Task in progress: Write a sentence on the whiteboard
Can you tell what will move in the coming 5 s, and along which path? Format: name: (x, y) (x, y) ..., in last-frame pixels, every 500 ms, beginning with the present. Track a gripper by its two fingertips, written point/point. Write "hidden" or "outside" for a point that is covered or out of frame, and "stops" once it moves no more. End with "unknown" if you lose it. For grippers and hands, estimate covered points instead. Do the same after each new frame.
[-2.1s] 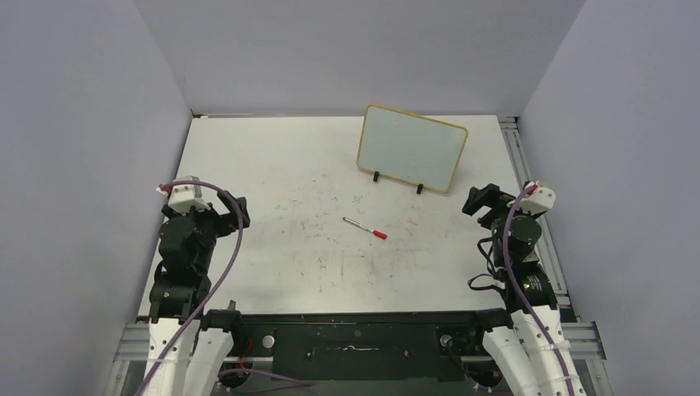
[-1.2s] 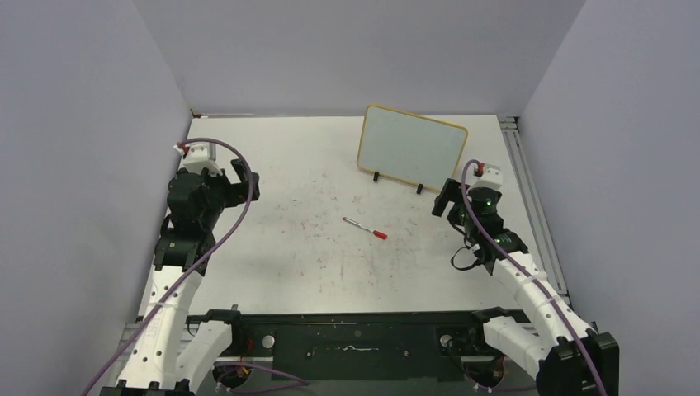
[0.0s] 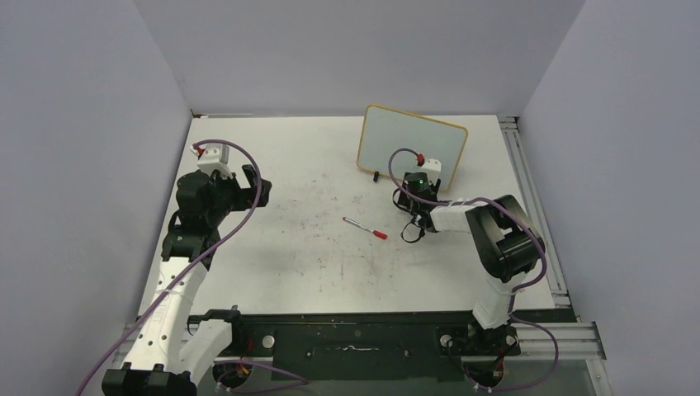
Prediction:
yellow-framed whiteboard: (412, 149) (412, 149) (411, 149) (405, 151) (392, 160) (380, 173) (372, 187) (362, 193) (356, 196) stops
white marker pen: (360, 226) (360, 226) (360, 226) (360, 226) (360, 226) (359, 228) (357, 233) (354, 238) stops
robot's right gripper: (406, 194)/(422, 197) (412, 188)/(426, 190) (417, 187)/(423, 188) (414, 188)/(420, 189) (403, 198)/(409, 198) (394, 211)/(400, 211) (389, 223)/(395, 222) (380, 230)/(387, 229) (373, 232)/(381, 231) (364, 235)/(389, 231) (360, 242)/(383, 232)

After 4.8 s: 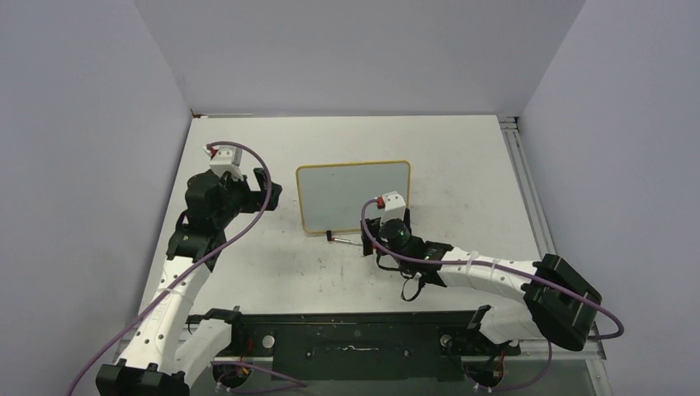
white marker pen: (350, 242) (350, 242) hidden hidden hidden (342, 263) (346, 270) (347, 272) (347, 251) (347, 229) (347, 207)
red marker cap: hidden hidden hidden hidden hidden hidden (362, 281) (363, 283) (359, 268) (354, 251) (350, 235)
robot's left gripper: (248, 185)/(280, 186) (242, 191)/(275, 191) (240, 191)/(273, 191) (239, 191)/(271, 191) (240, 192)/(273, 191) (242, 193)/(274, 193) (245, 193)/(277, 194) (247, 195)/(279, 196) (247, 198)/(279, 199) (248, 212)/(280, 213) (298, 218)/(317, 224)
robot's right gripper: (363, 237)/(388, 229) (351, 241)/(367, 229) (347, 244)/(358, 234) (348, 246)/(356, 237) (348, 249)/(355, 242) (342, 261)/(347, 256) (346, 262)/(351, 259) (344, 264)/(356, 257) (340, 260)/(345, 257) (341, 250)/(346, 248) (344, 202)/(349, 201)

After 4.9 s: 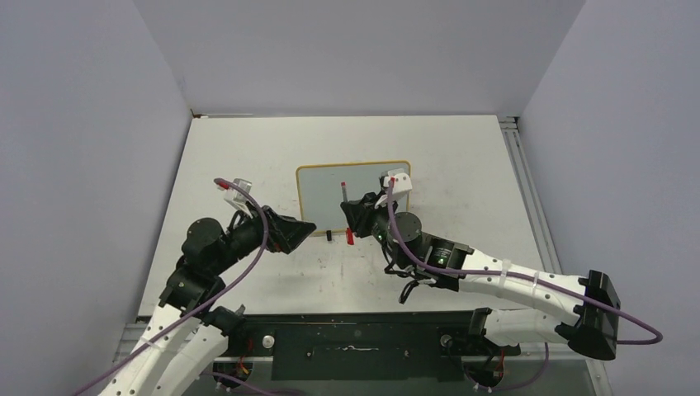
white marker pen: (347, 209) (348, 195) (347, 194) (345, 196) (342, 206) (356, 242) (359, 251) (360, 256) (361, 260) (362, 259) (367, 253)
red marker cap: (350, 236) (347, 224) (345, 221) (341, 224) (330, 227) (335, 256) (338, 263) (339, 267) (340, 270) (341, 269) (346, 262)
robot's left gripper: (295, 218)/(315, 223) (346, 231)/(360, 239) (351, 224)/(355, 226) (343, 225)/(345, 226) (326, 231)/(328, 234) (336, 260)/(337, 263) (339, 266)/(340, 269) (340, 271)/(341, 274) (341, 273)/(341, 276) (340, 272)/(341, 275) (344, 260)/(345, 264)
robot's right gripper: (344, 204)/(349, 202) (346, 189)/(351, 188) (346, 189)/(351, 188) (345, 196)/(376, 192) (377, 176)/(407, 167) (373, 222)/(385, 210) (360, 256)/(366, 245) (353, 265)/(357, 258) (351, 264)/(353, 261) (353, 264)/(354, 261) (359, 252)/(361, 249)

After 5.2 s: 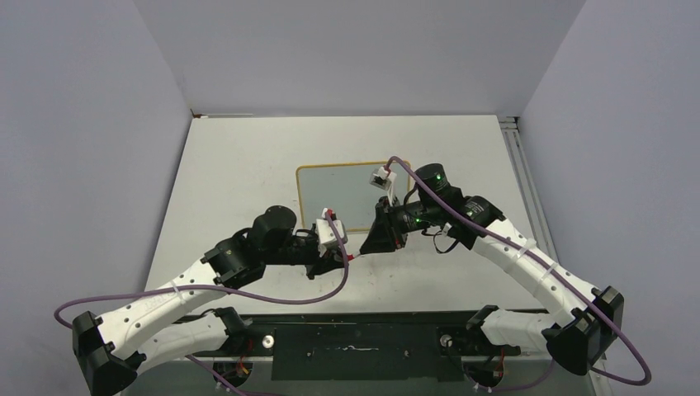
white marker pen: (370, 249) (373, 245) (375, 242) (379, 237) (390, 225) (403, 212) (412, 202) (415, 199) (417, 197) (420, 197) (425, 195)
red marker cap: (348, 258) (352, 253) (353, 251) (344, 256) (335, 256) (336, 257) (342, 269) hidden hidden (340, 281) (340, 281)
robot's left gripper: (346, 258)/(347, 262) (349, 253)/(350, 257) (351, 251)/(352, 254) (337, 262)/(338, 265) (333, 260)/(334, 264) (335, 268)/(337, 270) (339, 274)/(342, 276) (337, 277)/(340, 279) (332, 276)/(343, 281) (323, 256)/(353, 270) (288, 212)/(321, 218)
robot's right gripper: (362, 250)/(364, 247) (366, 246)/(367, 242) (368, 243)/(370, 239) (379, 233)/(380, 229) (384, 227)/(387, 223) (404, 203)/(409, 199) (410, 198)/(415, 196) (413, 197)/(418, 195) (416, 195)/(421, 193) (418, 194)/(424, 192) (422, 192)/(428, 190)

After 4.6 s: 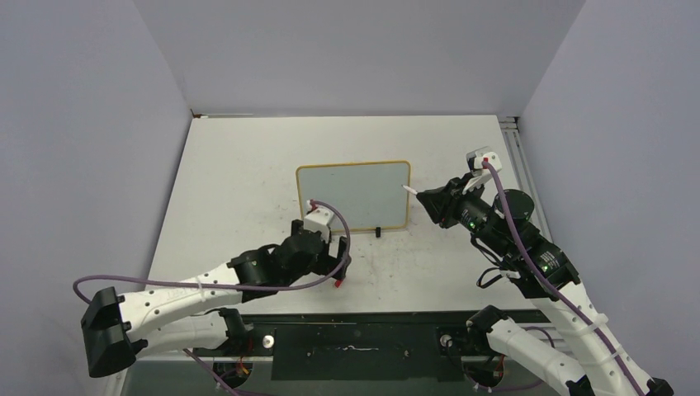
yellow-framed whiteboard: (354, 197) (354, 197) (354, 197) (354, 197) (354, 197) (354, 198) (357, 203) (364, 216) (369, 223) stops
white marker pen: (421, 197) (426, 194) (428, 195) (433, 195) (435, 197) (435, 198) (435, 198) (436, 199) (437, 200) (438, 200) (432, 197)
robot's left gripper: (318, 245)/(349, 258) (286, 211)/(319, 216) (308, 225)/(337, 227) (320, 236)/(341, 237) (324, 236)/(338, 236) (326, 235)/(330, 235) (329, 240)/(333, 240) (335, 255)/(339, 255) (336, 263)/(349, 262) (335, 254)/(361, 255) (317, 230)/(344, 235)
robot's right gripper: (419, 194)/(425, 191) (424, 191)/(429, 189) (426, 193)/(432, 191) (434, 194)/(440, 192) stops

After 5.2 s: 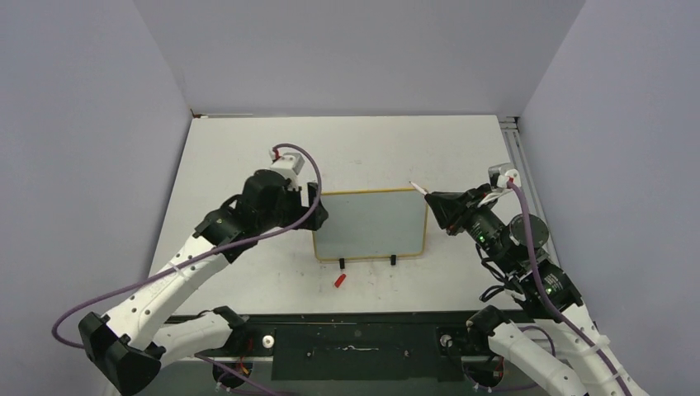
white marker pen: (428, 196) (382, 213) (354, 220) (338, 220) (334, 221) (331, 218) (330, 216) (331, 216) (332, 217) (333, 225) (334, 233)
robot's left gripper: (301, 210)/(327, 215) (296, 209)/(313, 213) stops
robot's right gripper: (426, 194)/(432, 192) (380, 211)/(384, 209) (342, 225)/(347, 222) (333, 216)/(338, 213) (329, 217)/(335, 214) (326, 214)/(331, 211) (327, 211)/(332, 208) (326, 211)/(332, 208) (328, 210)/(334, 208) (330, 220)/(336, 217) (329, 229)/(335, 226)

